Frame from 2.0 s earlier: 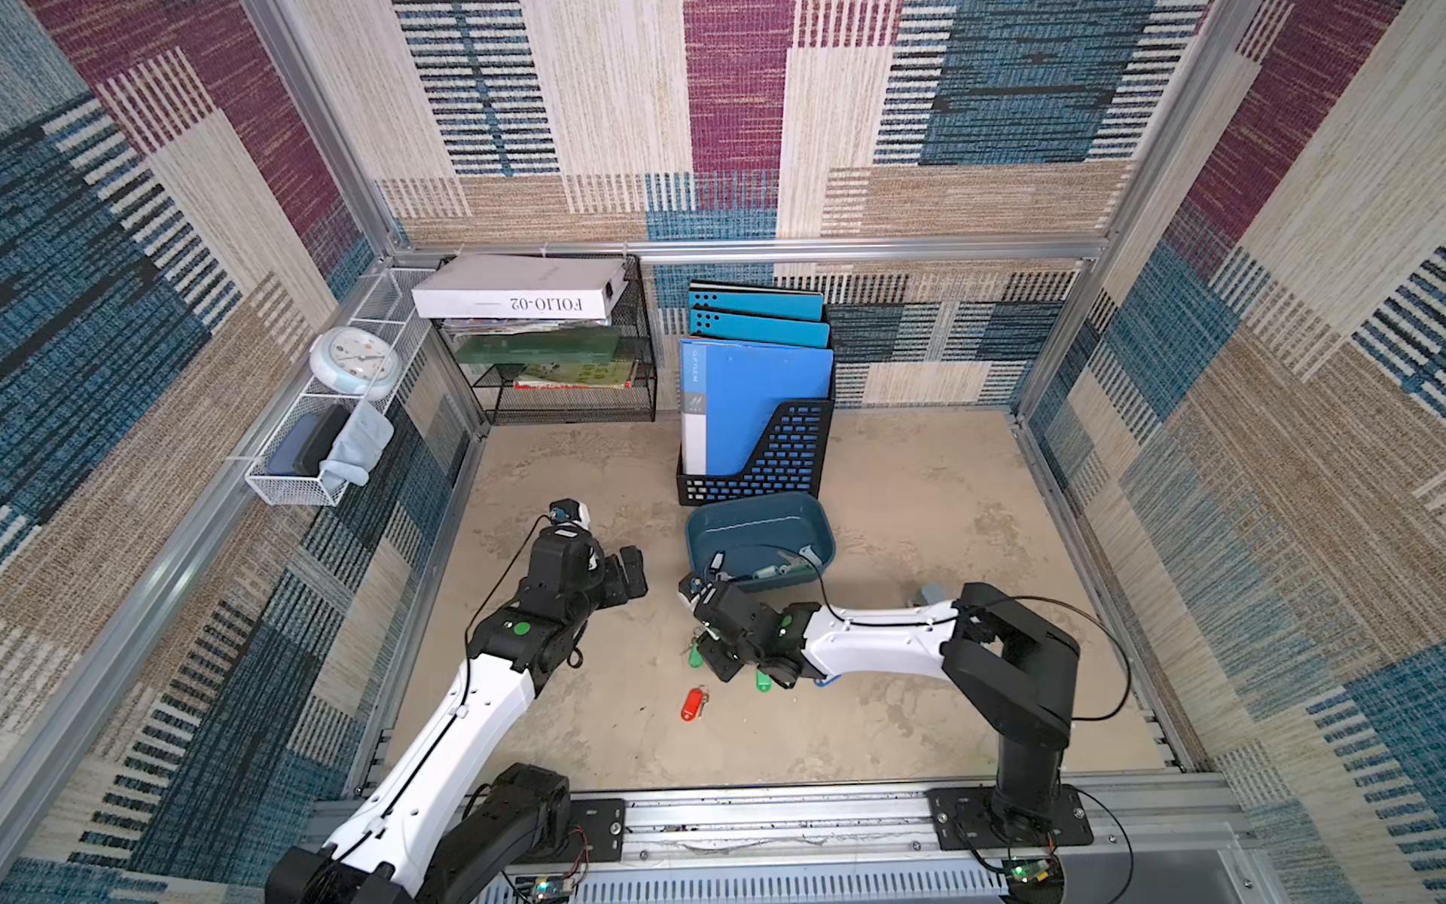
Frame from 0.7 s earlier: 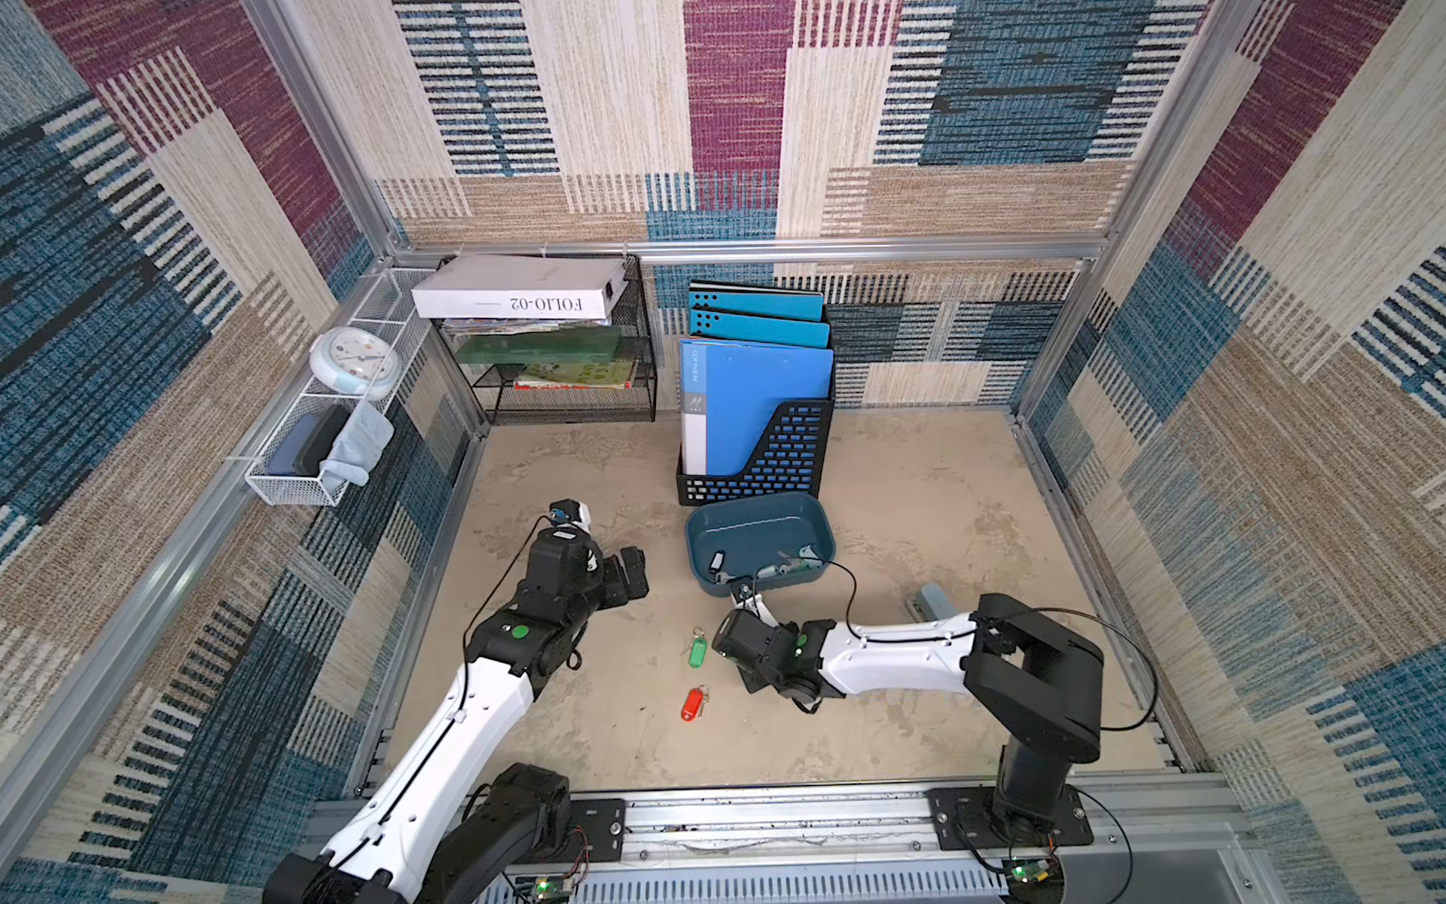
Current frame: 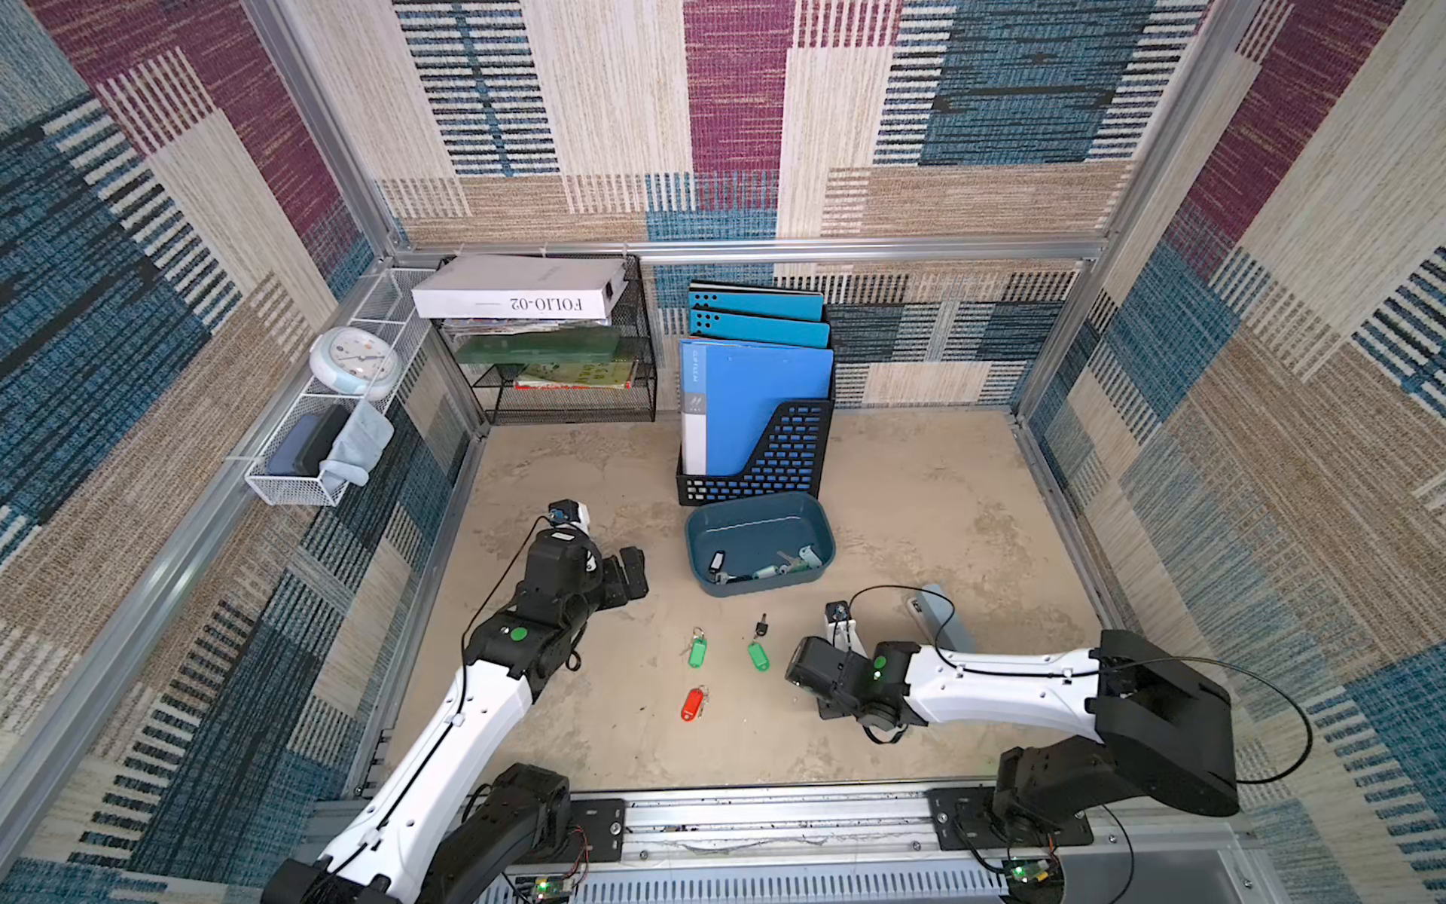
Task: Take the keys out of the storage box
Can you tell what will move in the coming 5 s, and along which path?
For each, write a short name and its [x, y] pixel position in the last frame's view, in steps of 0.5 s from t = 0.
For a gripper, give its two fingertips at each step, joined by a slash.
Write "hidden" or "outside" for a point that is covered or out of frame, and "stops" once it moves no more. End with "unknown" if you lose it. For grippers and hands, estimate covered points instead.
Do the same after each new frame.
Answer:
robot's left gripper: [583, 569]/[641, 555] [582, 568]/[640, 555] [582, 569]/[640, 555] [605, 566]/[660, 554] [596, 568]/[652, 555] [590, 567]/[648, 554] [589, 567]/[647, 555] [619, 567]/[671, 552] stops
robot's right gripper: [831, 683]/[851, 680] [810, 660]/[830, 656] [769, 567]/[811, 558] [722, 549]/[772, 538] [748, 572]/[786, 565] [768, 552]/[769, 552] [770, 525]/[773, 524] [770, 577]/[812, 565] [743, 549]/[763, 544] [730, 536]/[758, 529] [733, 537]/[750, 531]

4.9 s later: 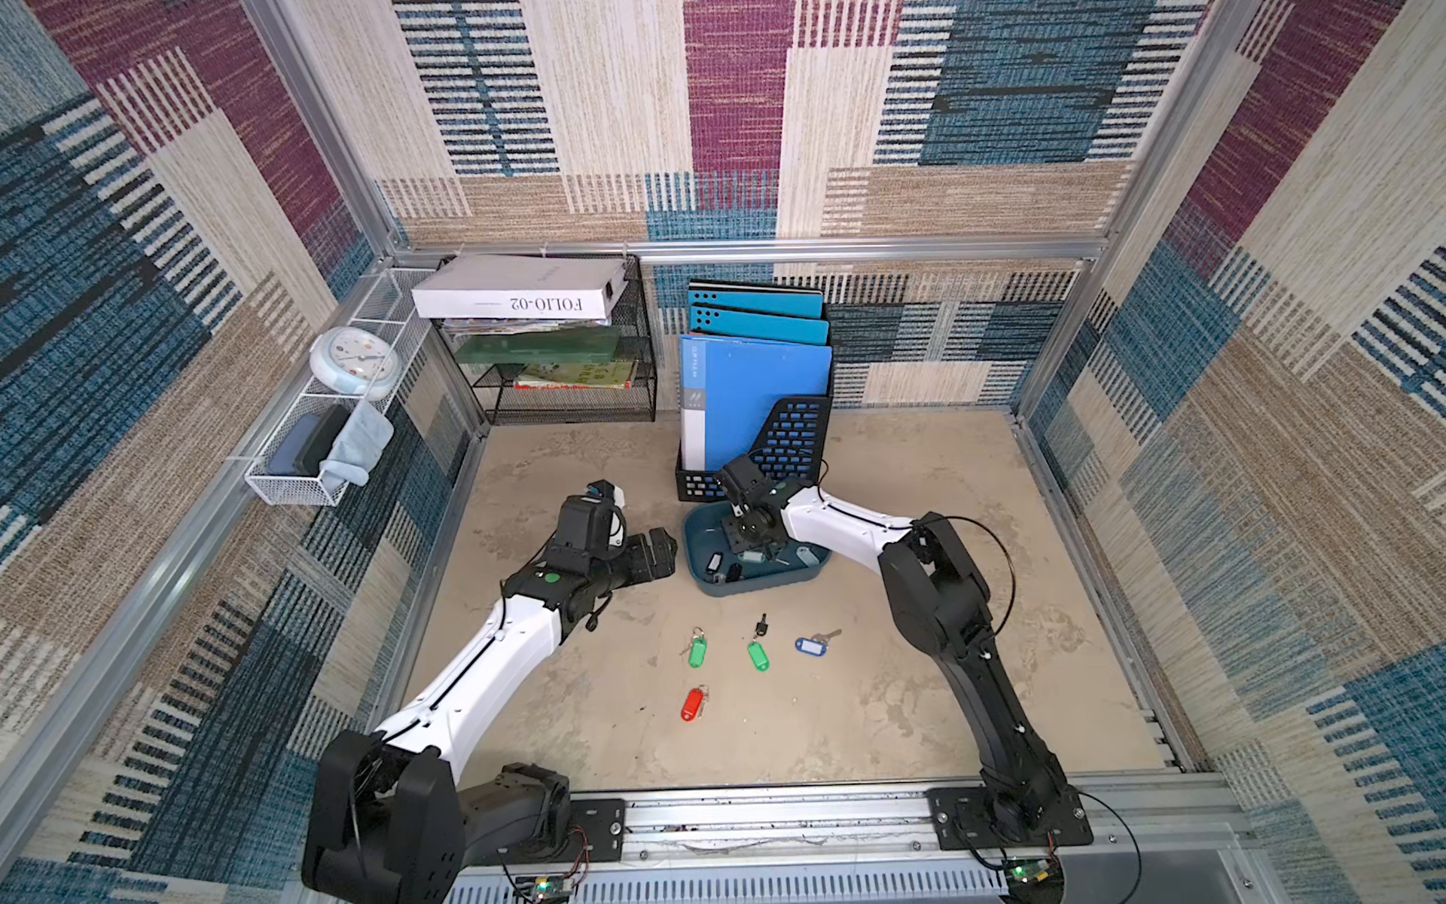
key with green tag: [780, 558] [777, 556] [777, 556] [777, 556] [777, 554] [777, 551] hidden [748, 658] [758, 683] [768, 707] [768, 706]
robot's right gripper: [732, 540]/[756, 532] [742, 527]/[743, 527] [742, 524]/[765, 516] [742, 529]/[775, 521] [757, 525]/[758, 525] [766, 512]/[767, 512] [757, 548]/[758, 547] [747, 677]/[747, 676] [766, 703]/[767, 703] [761, 688]/[762, 687] [746, 676]/[765, 656]

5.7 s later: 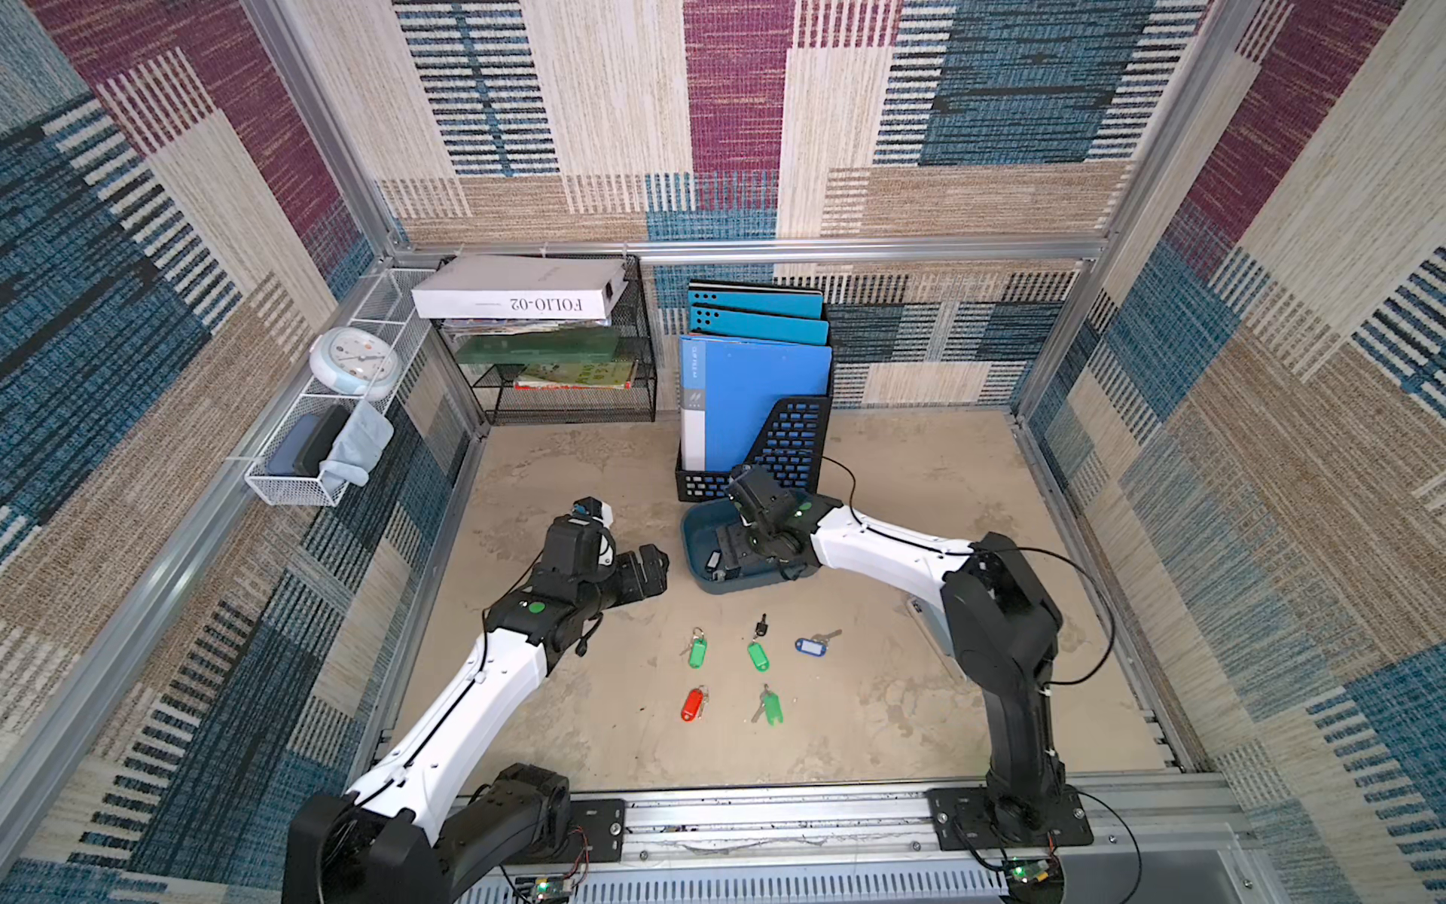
key with black tag: [714, 563] hidden hidden [737, 556] hidden hidden hidden [743, 563] hidden hidden [757, 545]
robot's right gripper: [723, 546]/[767, 531] [716, 561]/[752, 549] [731, 537]/[731, 537] [742, 527]/[743, 527] [704, 548]/[751, 530] [726, 537]/[729, 536] [739, 520]/[741, 519] [744, 531]/[746, 531] [735, 526]/[763, 517] [745, 552]/[765, 545] [755, 533]/[756, 533]

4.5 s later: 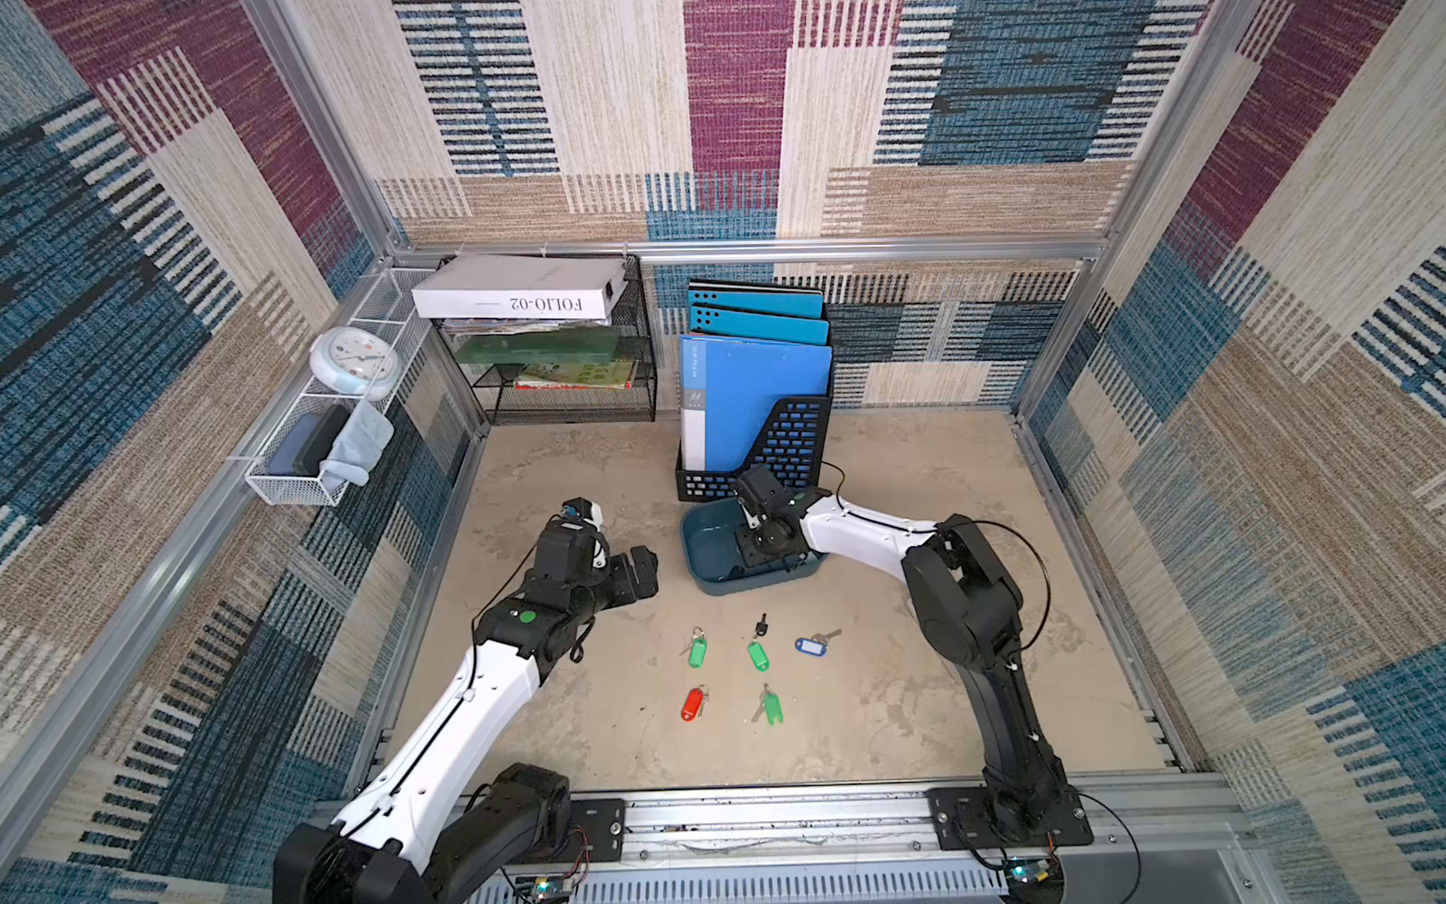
key with green tag: hidden hidden hidden hidden [791, 588] [817, 655] [825, 684] stops
robot's right gripper: [745, 552]/[765, 545] [755, 533]/[756, 533] [757, 527]/[758, 526] [765, 517]/[766, 517] [791, 585]/[792, 585] [823, 674]/[824, 674] [827, 691]/[828, 691] [814, 683]/[845, 681] [782, 588]/[806, 582] [739, 539]/[771, 532] [752, 535]/[764, 532]

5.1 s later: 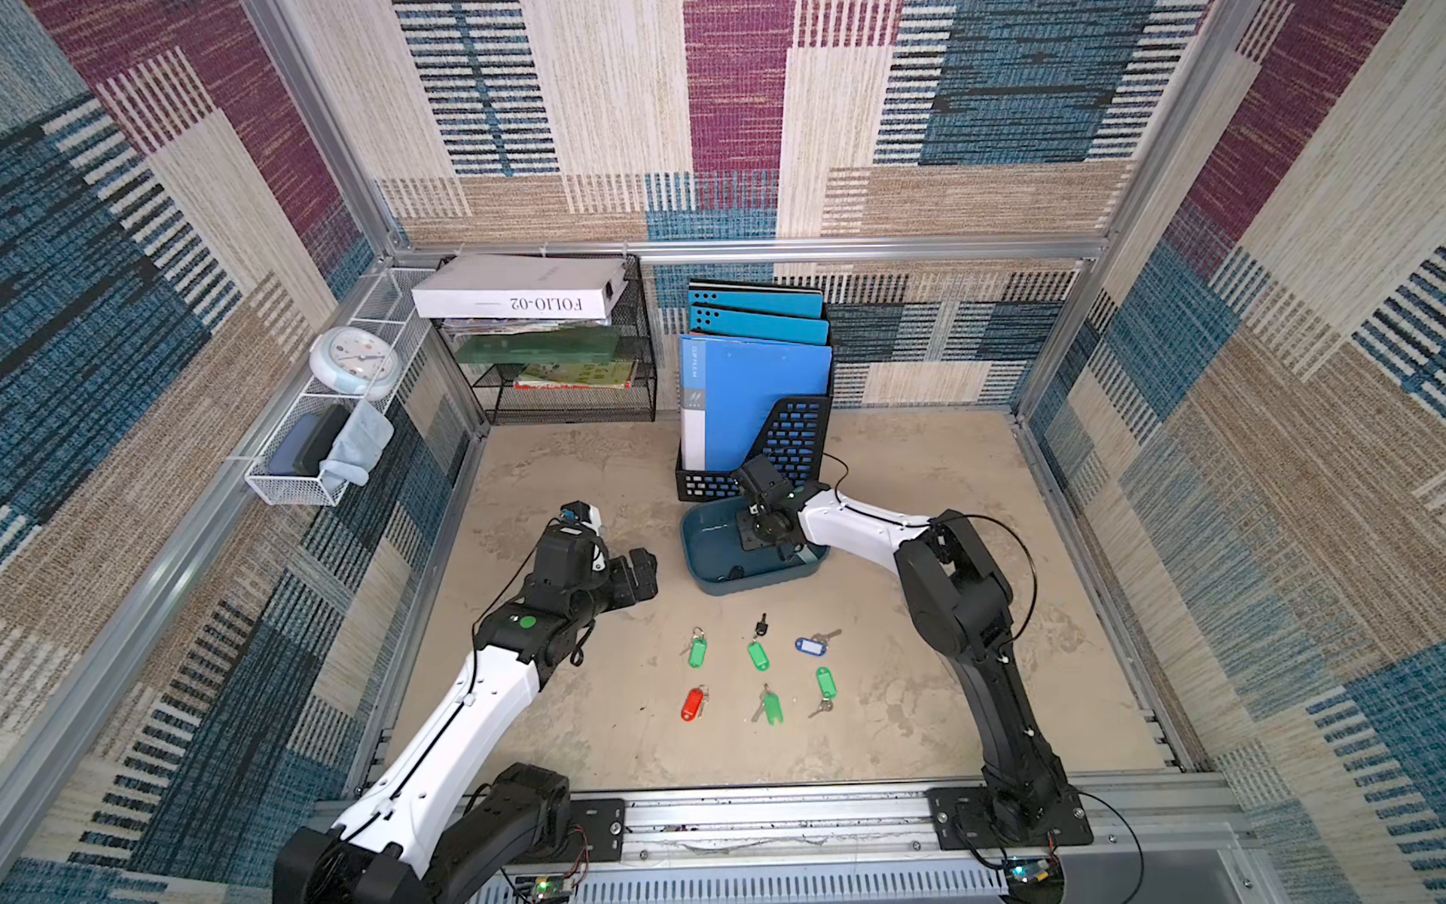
key with black tag: hidden hidden hidden [705, 692] [695, 765] stops
robot's left gripper: [599, 575]/[655, 561] [598, 574]/[653, 560] [597, 574]/[653, 560] [595, 578]/[650, 563] [592, 581]/[648, 565] [592, 581]/[648, 565] [592, 581]/[647, 565] [593, 584]/[648, 567] [611, 569]/[663, 553] [615, 566]/[668, 557] [650, 555]/[701, 554]
robot's right gripper: [753, 532]/[760, 531] [759, 514]/[760, 514] [729, 558]/[730, 557] [681, 718]/[682, 717] [684, 752]/[685, 750] [687, 747]/[690, 740] [681, 714]/[696, 677] [716, 561]/[759, 543] [717, 551]/[765, 538] [733, 535]/[747, 532] [745, 533]/[756, 529]

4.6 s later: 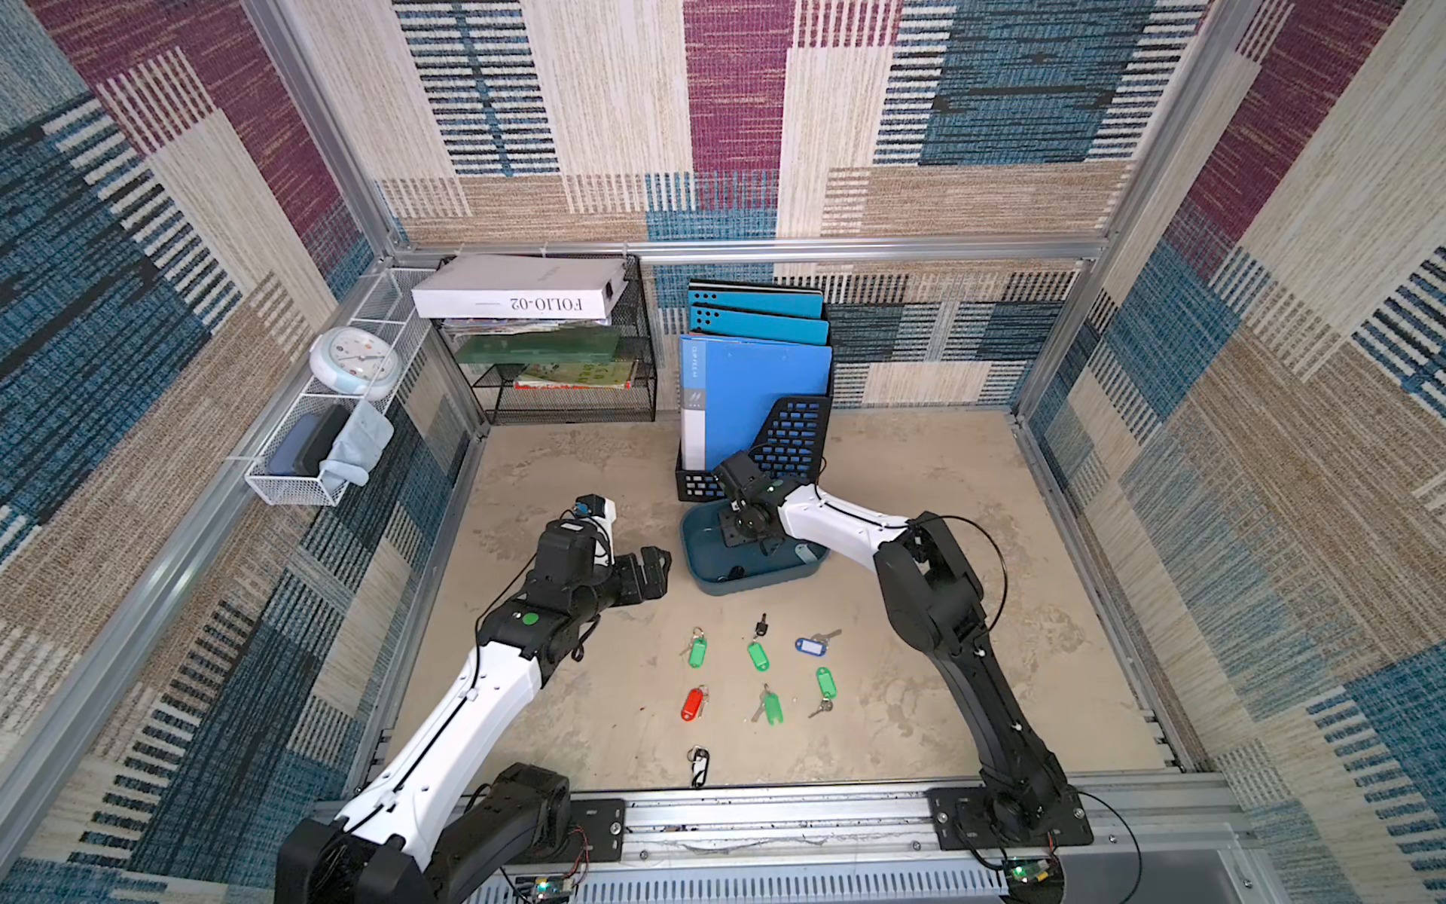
robot's left gripper: [616, 566]/[669, 558] [656, 549]/[706, 548] [728, 549]/[772, 548] [747, 568]/[784, 570] [756, 568]/[757, 568] [727, 545]/[730, 545] [666, 554]/[713, 552] [662, 568]/[707, 555] [668, 557]/[710, 542] [684, 541]/[726, 540] [723, 552]/[757, 556]
robot's right gripper: [735, 534]/[743, 532] [745, 534]/[770, 527] [864, 520]/[925, 526] [895, 531]/[957, 542] [889, 530]/[951, 540] [874, 532]/[933, 537] [802, 530]/[840, 529] [808, 537]/[812, 537] [822, 530]/[825, 530] stops

